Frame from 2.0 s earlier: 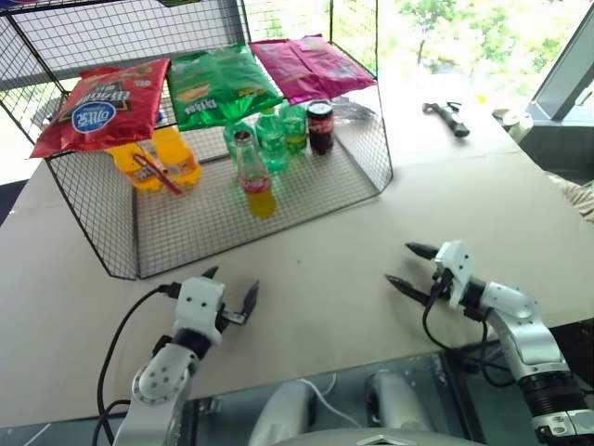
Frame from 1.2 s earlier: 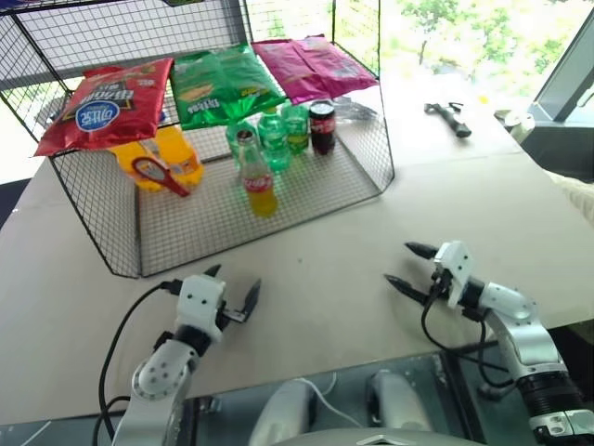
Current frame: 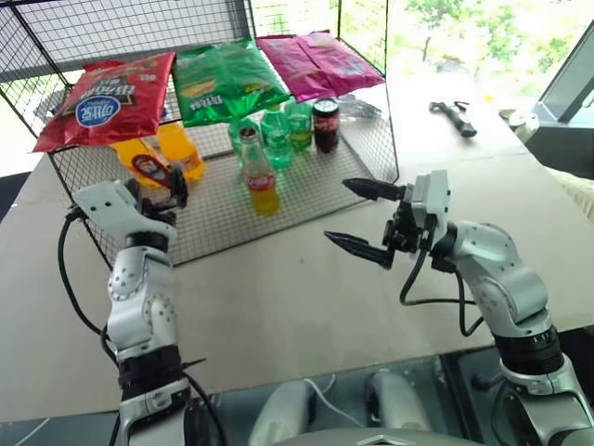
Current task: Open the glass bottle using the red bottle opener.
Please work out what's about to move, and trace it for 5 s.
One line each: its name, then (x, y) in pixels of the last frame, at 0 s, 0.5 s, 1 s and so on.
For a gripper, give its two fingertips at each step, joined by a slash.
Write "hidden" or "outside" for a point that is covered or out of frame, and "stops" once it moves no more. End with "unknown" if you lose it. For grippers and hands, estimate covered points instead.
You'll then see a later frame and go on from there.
red bottle opener: (156, 172) (154, 171) (146, 171) (128, 164) (134, 160) (153, 163) (190, 166) (264, 209) (306, 216) (315, 223) (313, 222)
red bottle cap: (247, 132) (247, 132) (247, 132) (248, 132) (252, 130) (260, 128) (256, 129) stops
left gripper: (133, 177)/(177, 164) (144, 171)/(180, 158) (145, 171)/(161, 166) (126, 162)/(135, 164) (126, 155)/(138, 160) (142, 155)/(154, 160) (180, 156)/(190, 157) (269, 201)/(277, 200) (322, 210)/(327, 208) (331, 217)/(337, 216) (329, 216)/(336, 215)
right gripper: (342, 182)/(324, 232) (342, 182)/(323, 233) (342, 182)/(323, 234) (342, 184)/(323, 235) (343, 186)/(324, 237) (342, 187)/(323, 238) (342, 189)/(322, 239) (343, 206)/(324, 252) (335, 256)/(320, 290) (330, 247)/(316, 273) (328, 257)/(320, 265)

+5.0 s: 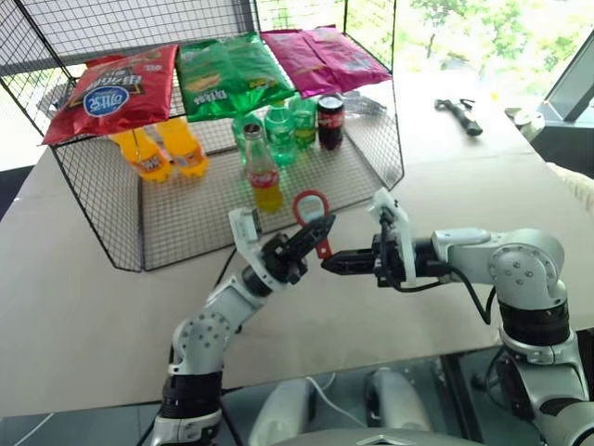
red bottle opener: (313, 222) (315, 220) (321, 223) (328, 226) (327, 231) (330, 229) (335, 239) (330, 239) (328, 238) (328, 238) (332, 242)
left gripper: (329, 216)/(336, 215) (331, 215)/(338, 213) (338, 218)/(345, 216) (346, 222)/(352, 221) (343, 227)/(351, 227) (347, 225)/(354, 224) (346, 227)/(353, 226) (346, 227)/(353, 226) (337, 220)/(344, 219) (339, 218)/(346, 217) (341, 214)/(349, 215)
right gripper: (328, 257)/(320, 265) (324, 252)/(316, 263) (321, 243)/(311, 258) (327, 248)/(318, 262) (325, 253)/(317, 265) (328, 252)/(319, 262) (341, 268)/(333, 278) (337, 266)/(329, 277) (343, 262)/(336, 271) stops

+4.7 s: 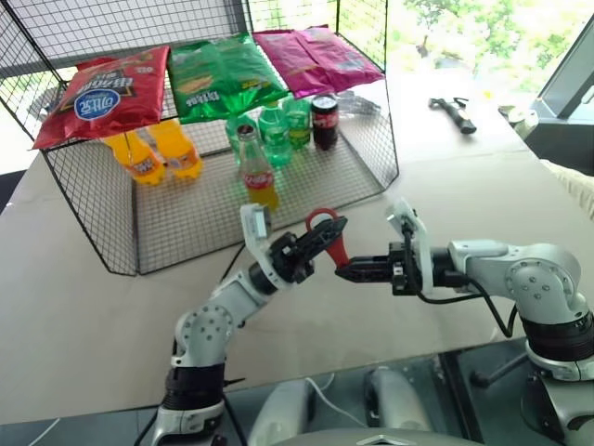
red bottle opener: (329, 238) (334, 245) (342, 250) (366, 237) (385, 193) (394, 159) (392, 162) (390, 164) (391, 164) (388, 158) (375, 156)
glass bottle with yellow drink: (257, 174) (257, 174) (257, 174) (257, 174) (260, 173) (262, 173) (260, 173) (264, 174) (285, 192) (309, 213) (314, 212)
red bottle cap: (244, 129) (244, 129) (245, 129) (244, 129) (248, 129) (251, 128) (248, 129) (251, 131) (271, 150) (296, 176) (309, 174)
left gripper: (340, 217)/(347, 217) (343, 212)/(351, 213) (338, 203)/(347, 205) (317, 193)/(329, 197) (261, 181)/(292, 190) (223, 167)/(267, 181) (240, 167)/(279, 175) (251, 169)/(288, 174) (273, 186)/(311, 193) (300, 206)/(337, 216) (305, 195)/(346, 213)
right gripper: (342, 263)/(334, 272) (346, 269)/(338, 278) (353, 273)/(345, 282) (374, 262)/(367, 267) (390, 217)/(381, 221) (396, 182)/(387, 185) (394, 185)/(384, 188) (391, 188)/(381, 191) (393, 187)/(383, 190) (393, 180)/(384, 184) (384, 175)/(375, 181)

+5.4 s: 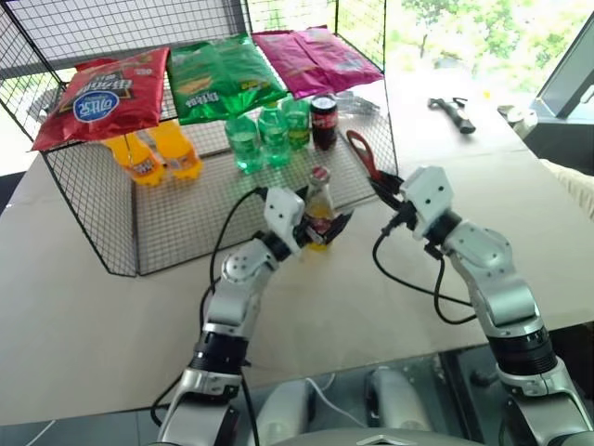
red bottle opener: (364, 154) (363, 159) (360, 162) (345, 169) (333, 177) (332, 176) (335, 137) (346, 80) (371, 141) (375, 155) (386, 206)
red bottle cap: (319, 173) (316, 174) (315, 174) (317, 176) (318, 176) (319, 175) (319, 174) hidden hidden hidden (274, 253)
left gripper: (310, 186)/(354, 211) (314, 168)/(349, 189) (308, 178)/(342, 189) (309, 179)/(344, 190) (310, 179)/(345, 190) (309, 179)/(345, 189) (311, 178)/(346, 189) (313, 177)/(347, 189) (311, 176)/(347, 189) (303, 183)/(346, 207) (263, 209)/(299, 234)
right gripper: (377, 171)/(368, 178) (376, 175)/(368, 181) (374, 177)/(366, 183) (361, 179)/(354, 186) (350, 180)/(344, 188) (352, 169)/(348, 179) (361, 124)/(357, 138) (374, 71)/(369, 89) (379, 163)/(369, 168) (384, 174)/(373, 180) (406, 204)/(380, 216)

